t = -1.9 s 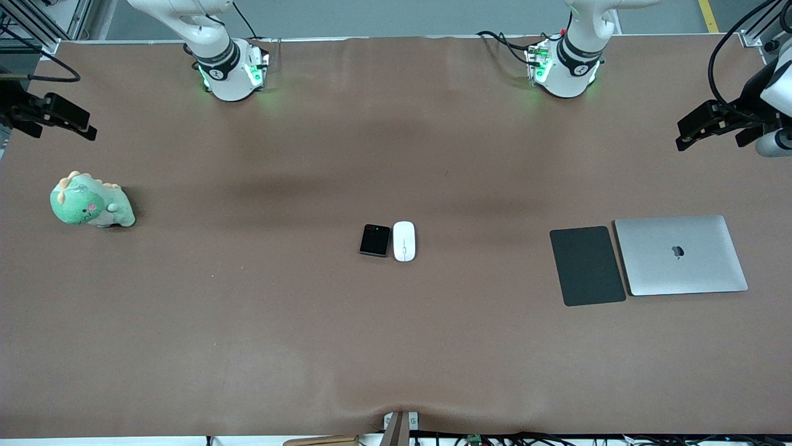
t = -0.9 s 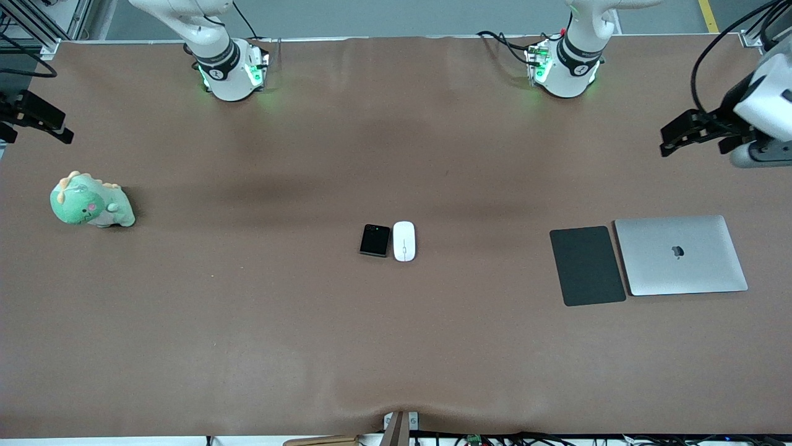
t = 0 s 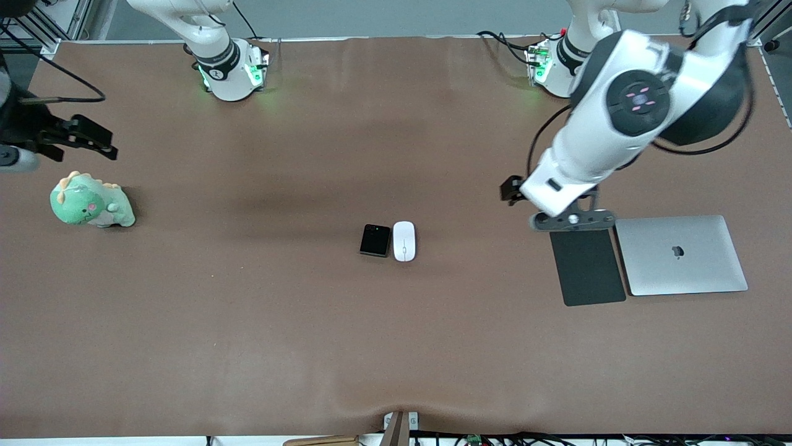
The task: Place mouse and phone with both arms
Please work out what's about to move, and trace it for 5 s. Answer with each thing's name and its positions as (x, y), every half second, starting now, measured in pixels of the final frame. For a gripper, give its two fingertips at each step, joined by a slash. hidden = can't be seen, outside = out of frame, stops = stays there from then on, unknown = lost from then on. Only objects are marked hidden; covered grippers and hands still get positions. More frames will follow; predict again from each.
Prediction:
robot's left gripper: (510, 202)/(555, 201) (442, 230)/(481, 227) (407, 243)/(442, 238) (394, 252)/(425, 246) (394, 252)/(424, 247) (391, 249)/(420, 244) (392, 247)/(418, 243) (396, 248)/(416, 245) (402, 258)/(423, 255) (454, 280)/(478, 277) (525, 275)/(550, 272)
robot's right gripper: (67, 157)/(117, 156) (119, 173)/(165, 171) (162, 187)/(206, 181) (200, 195)/(243, 186) (235, 227)/(273, 218) (253, 242)/(289, 233) (256, 251)/(291, 244) (270, 254)/(303, 252) (288, 251)/(321, 254) (329, 245)/(361, 248) (352, 244)/(385, 247)

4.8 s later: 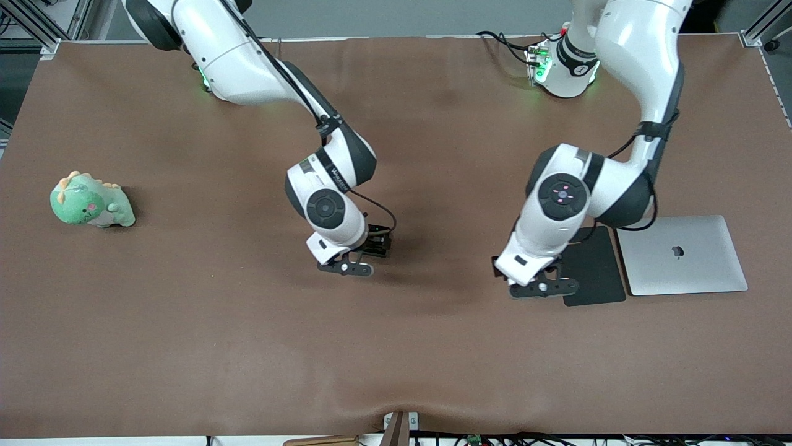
white computer mouse: hidden (567, 258) (576, 260) (585, 262) (593, 264) stops
small black phone: (375, 240) (375, 240) (374, 241) (373, 241) (366, 242) (324, 241) (254, 235) (183, 229) (163, 228) stops
robot's left gripper: (505, 278)/(530, 275) (557, 271)/(581, 267) (587, 269)/(610, 266) (591, 266)/(613, 264) (583, 270)/(604, 268) (579, 272)/(612, 270) (595, 281)/(632, 279) (642, 251)/(687, 245) (657, 202)/(707, 195) (667, 161)/(719, 153) (668, 151)/(721, 143)
robot's right gripper: (346, 242)/(379, 246) (353, 246)/(385, 250) (355, 249)/(386, 253) (360, 249)/(386, 253) (349, 254)/(375, 259) (304, 251)/(333, 259) (221, 248)/(252, 252) (162, 239)/(192, 241) (146, 240)/(173, 241) (140, 239)/(165, 239) (141, 238)/(165, 239)

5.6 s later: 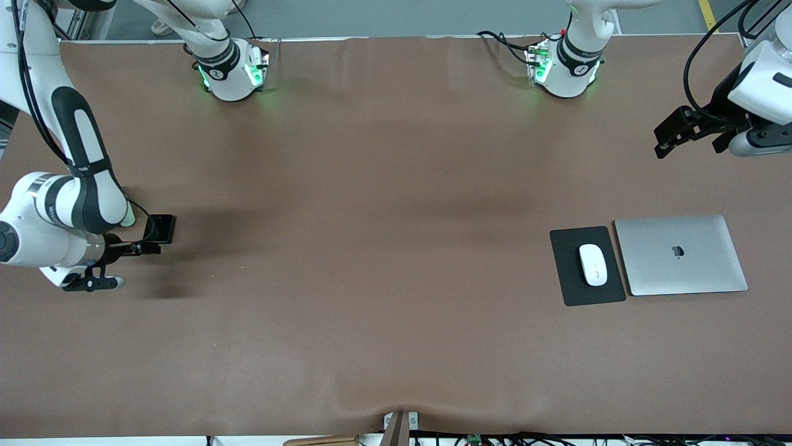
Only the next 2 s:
robot's right gripper: (122, 252)/(155, 250) (118, 244)/(156, 241) (84, 204)/(128, 200) (69, 168)/(118, 161) (69, 160)/(119, 156)

